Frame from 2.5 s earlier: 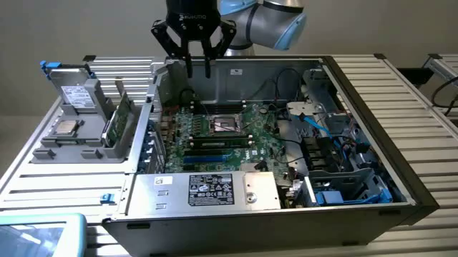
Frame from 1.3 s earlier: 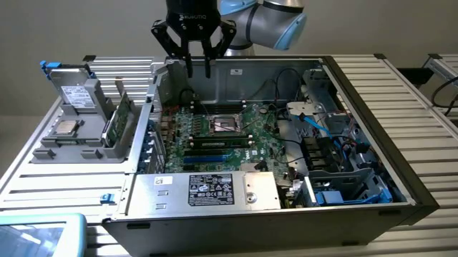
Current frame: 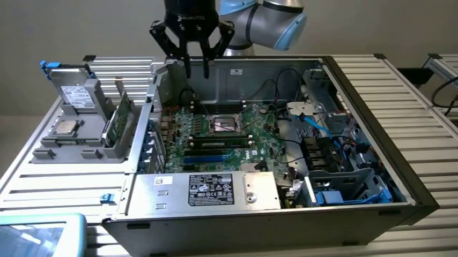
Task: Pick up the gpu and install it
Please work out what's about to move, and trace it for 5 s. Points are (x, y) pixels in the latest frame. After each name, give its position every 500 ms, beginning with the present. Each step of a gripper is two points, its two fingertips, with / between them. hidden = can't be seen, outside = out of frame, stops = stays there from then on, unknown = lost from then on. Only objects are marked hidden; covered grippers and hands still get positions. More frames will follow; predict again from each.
gripper: (208, 74)/(192, 74) (206, 74)/(190, 74) (195, 74)/(179, 74) (184, 73)/(168, 73) (173, 72)/(157, 72) (162, 71)/(147, 71) (153, 70)/(137, 70) (143, 69)/(127, 69) (133, 68)/(118, 68) (122, 67)/(107, 67) (112, 67)/(97, 67)

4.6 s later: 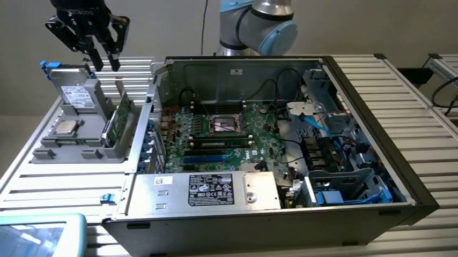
gripper: (120, 67)/(105, 67) (110, 67)/(95, 66) (102, 66)/(86, 66) (100, 67)/(85, 67) (100, 67)/(85, 67) (100, 67)/(85, 67) (100, 67)/(85, 67) (100, 72)/(85, 72) (101, 77)/(87, 77) (103, 81)/(88, 81) (104, 85)/(89, 85)

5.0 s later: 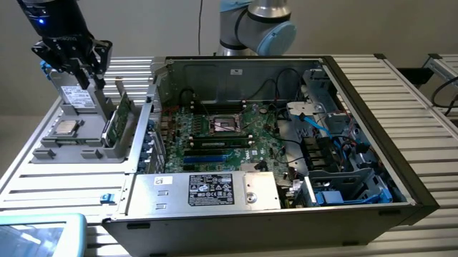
gripper: (104, 85)/(89, 85) (105, 89)/(91, 89) (107, 92)/(93, 92) (109, 95)/(95, 94) (111, 96)/(97, 96) (113, 97)/(100, 97) (115, 100)/(101, 100) (116, 103)/(103, 102) (117, 105)/(104, 105) (120, 108)/(107, 108) (123, 111)/(111, 111)

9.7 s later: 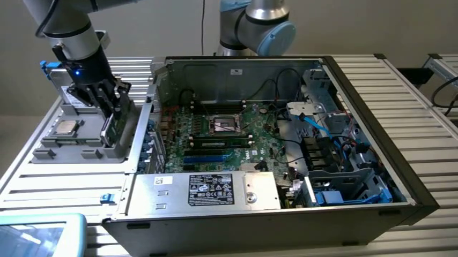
green graphics card: (116, 119) (113, 113) (109, 105) (106, 98) (102, 91) (98, 81) (94, 71) (90, 62) (85, 53) (83, 49) (82, 47)
gripper: (120, 116)/(113, 116) (117, 109)/(110, 109) (114, 102)/(106, 102) (110, 94)/(103, 94) (107, 86)/(99, 86) (103, 77)/(95, 77) (99, 68)/(90, 68) (95, 58)/(86, 58) (90, 47)/(81, 47) (87, 40)/(77, 40) (87, 40)/(77, 40)

